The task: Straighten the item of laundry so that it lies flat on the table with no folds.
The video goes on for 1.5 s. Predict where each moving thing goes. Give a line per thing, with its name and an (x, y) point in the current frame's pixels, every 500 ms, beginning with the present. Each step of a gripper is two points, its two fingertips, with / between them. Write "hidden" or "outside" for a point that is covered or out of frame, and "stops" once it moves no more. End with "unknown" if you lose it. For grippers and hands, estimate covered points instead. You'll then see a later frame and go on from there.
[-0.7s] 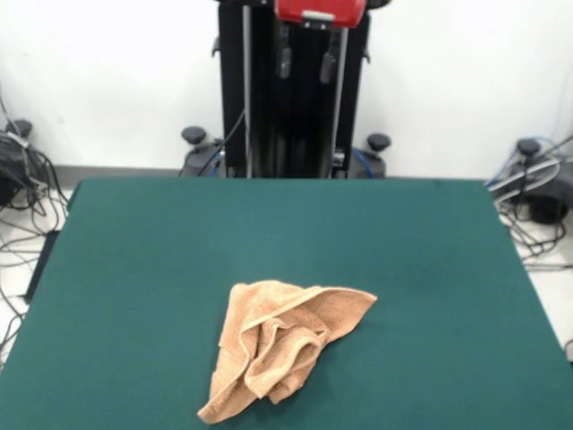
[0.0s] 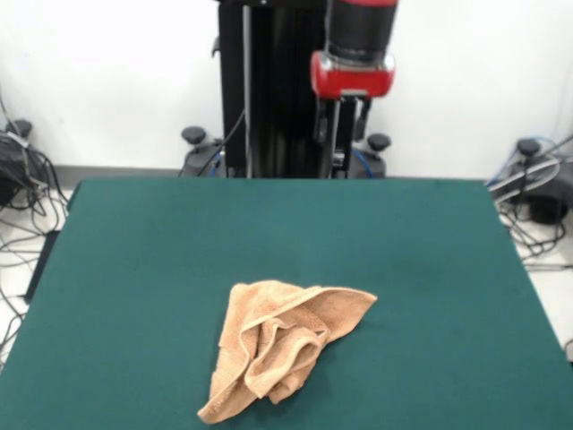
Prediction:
gripper: (354, 139)/(327, 140) (366, 185)/(339, 187) (377, 223)/(350, 224) (367, 257)/(340, 258)

